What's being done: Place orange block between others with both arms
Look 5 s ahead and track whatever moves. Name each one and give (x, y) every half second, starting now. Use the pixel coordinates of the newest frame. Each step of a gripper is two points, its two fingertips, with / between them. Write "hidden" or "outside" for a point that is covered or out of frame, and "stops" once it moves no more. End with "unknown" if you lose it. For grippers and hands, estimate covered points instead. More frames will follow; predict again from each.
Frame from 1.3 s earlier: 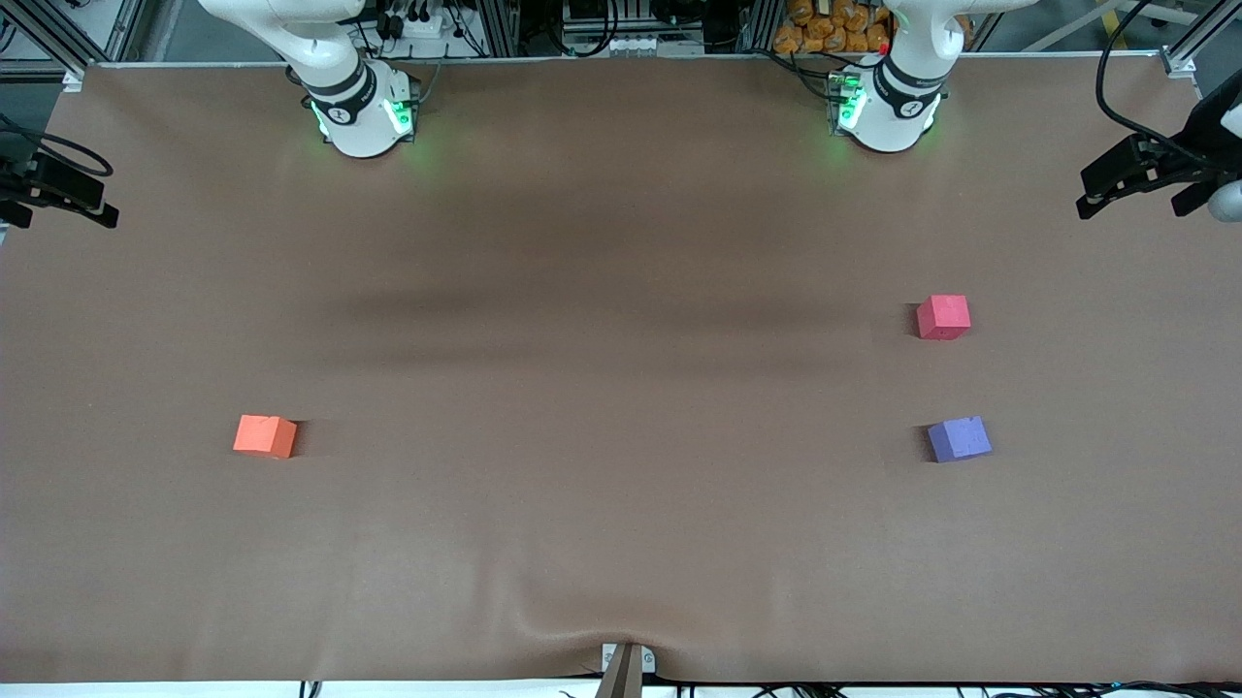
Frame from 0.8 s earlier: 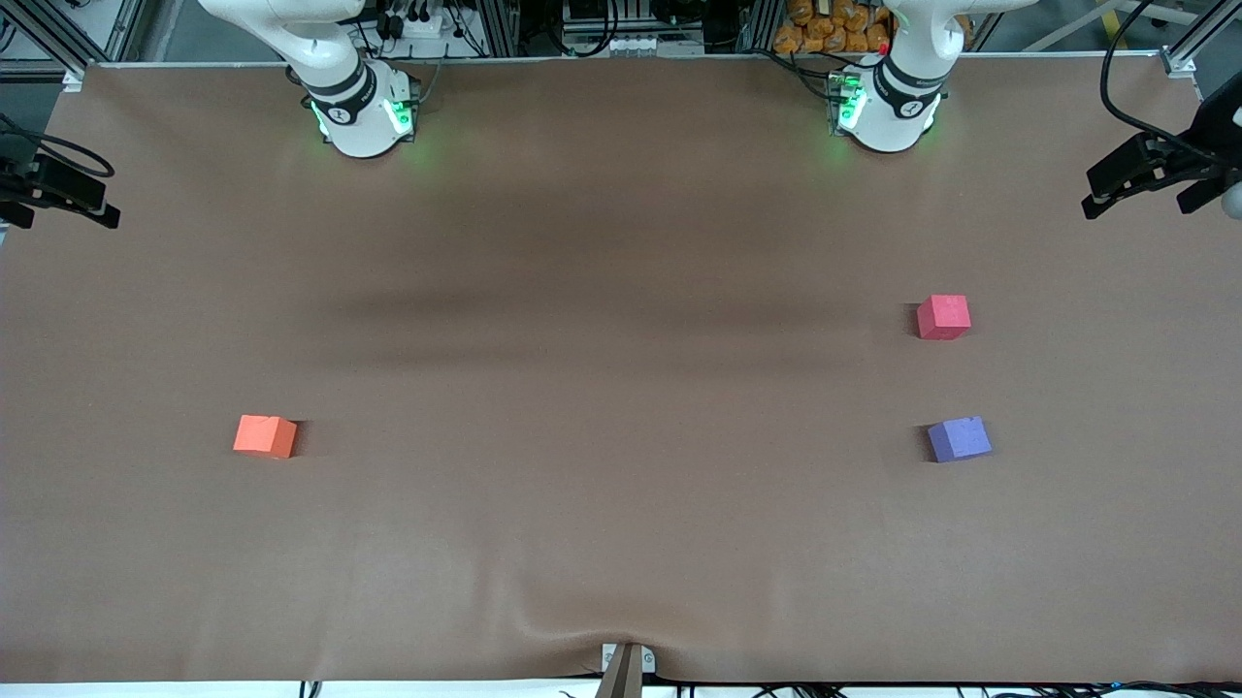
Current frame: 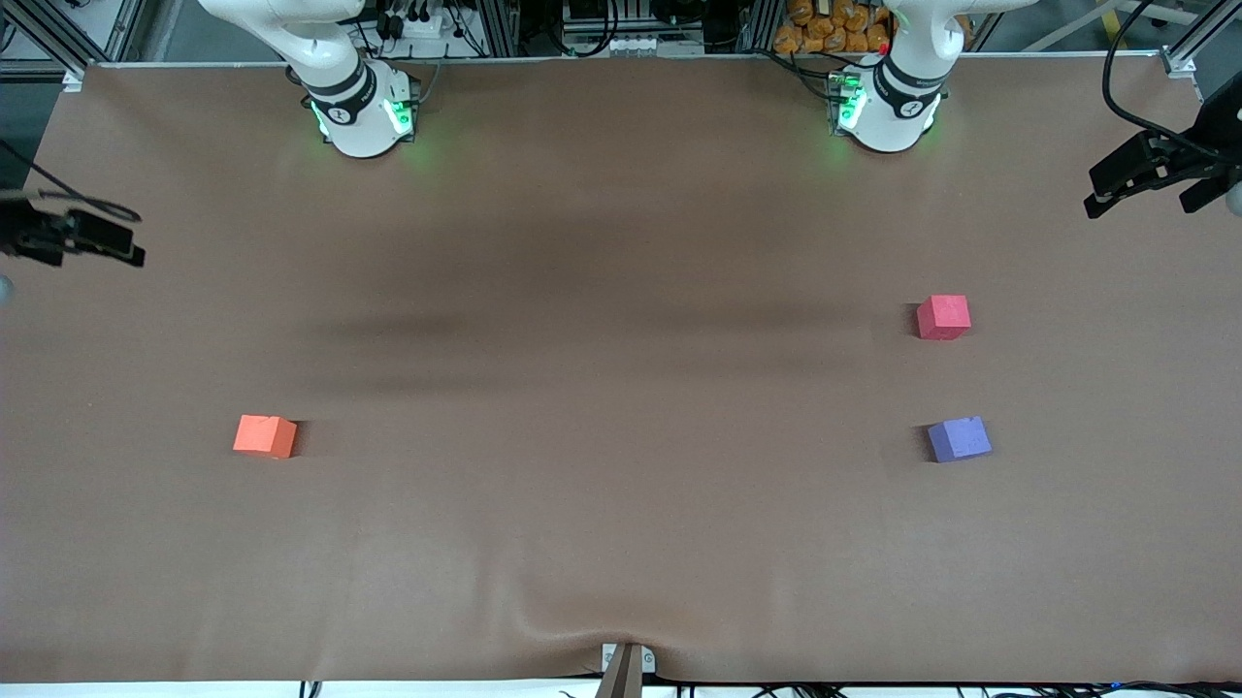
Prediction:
orange block: (266, 436) (266, 436) (266, 436) (266, 436) (266, 436) (267, 437) (266, 440) (291, 441) (372, 425) (499, 381) (595, 353)
robot's left gripper: (1092, 211)/(1180, 205) (1105, 210)/(1193, 202) (1118, 210)/(1206, 201) (1123, 210)/(1211, 201) (1137, 210)/(1224, 199) (1137, 210)/(1225, 199) (1134, 210)/(1222, 199) (1123, 210)/(1210, 201) (1120, 213)/(1207, 204) (1095, 221)/(1180, 215) (1080, 222)/(1165, 220)
robot's right gripper: (67, 262)/(141, 262) (124, 344)/(191, 345) (178, 396)/(237, 397) (212, 415)/(267, 417) (220, 427)/(273, 429) (233, 432)/(284, 434) (244, 434)/(278, 436) (250, 435)/(284, 433) (348, 424)/(383, 419) (500, 361)/(535, 358) (584, 339)/(617, 334)

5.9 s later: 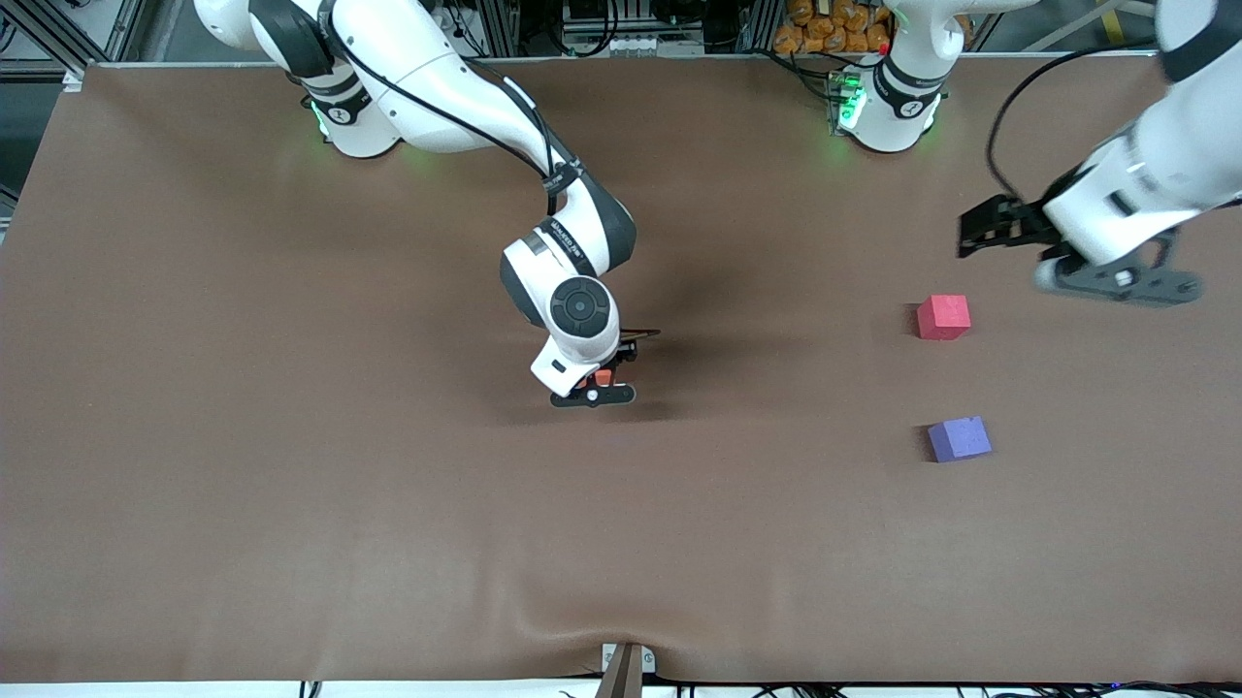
orange block: (596, 366) (596, 366) (596, 365) (596, 364) (596, 364) (596, 364) (596, 364) (596, 364) (603, 380) (679, 401) (798, 417)
robot's left gripper: (958, 252)/(1033, 262) (861, 284)/(931, 293) (813, 319)/(880, 328) (689, 331)/(751, 340) (596, 346)/(654, 352) (567, 352)/(619, 355) (570, 360)/(621, 360) (567, 362)/(611, 360) (576, 367)/(606, 365) (648, 403)/(681, 394) (779, 416)/(815, 407)
robot's right gripper: (573, 362)/(614, 359) (568, 353)/(621, 349) (477, 370)/(536, 370) (316, 403)/(377, 407) (181, 378)/(248, 378) (89, 307)/(160, 311) (24, 249)/(103, 253) (24, 243)/(101, 248) (25, 239)/(102, 243) (35, 233)/(111, 237) (36, 227)/(112, 235)

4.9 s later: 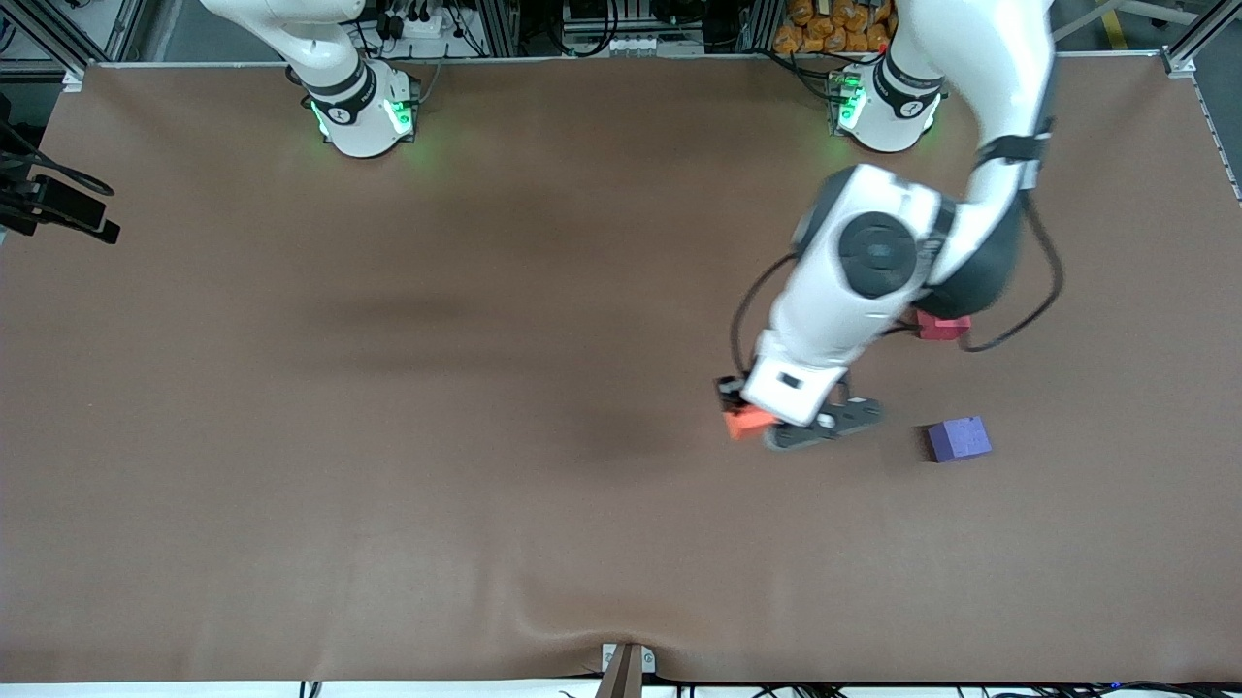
orange block: (753, 417) (912, 417) (970, 399) (960, 388) (965, 383) (964, 381) (957, 378) (952, 373) stops
robot's left gripper: (733, 409)/(767, 399) (897, 414)/(932, 410) (958, 396)/(991, 399) (950, 384)/(979, 386) (956, 378)/(984, 380) (955, 377)/(983, 379) (948, 375)/(975, 376) (943, 370)/(970, 370) (938, 370)/(973, 371) (942, 380)/(991, 380) (984, 377)/(1037, 376)

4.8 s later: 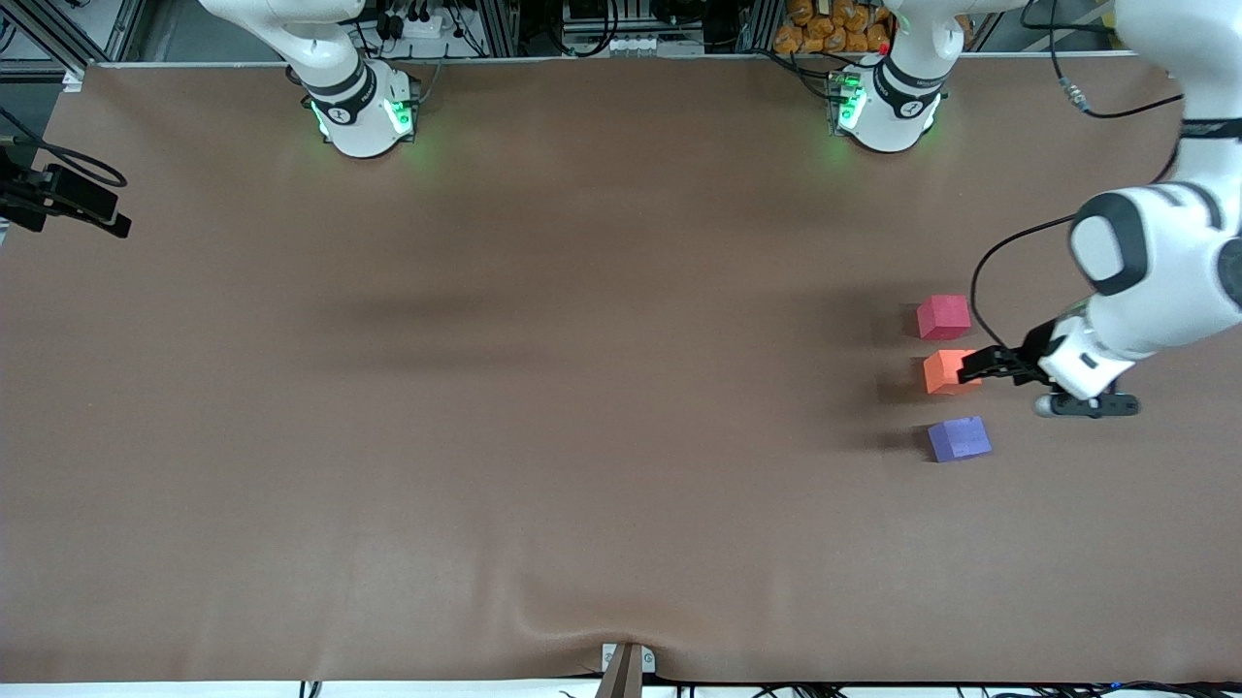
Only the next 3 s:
robot's left gripper: (961, 380)/(1012, 380) (1011, 363)/(1073, 361) (1017, 334)/(1092, 334) (1040, 319)/(1119, 318) (1057, 302)/(1143, 301) (1070, 250)/(1162, 248) (1076, 219)/(1166, 214)

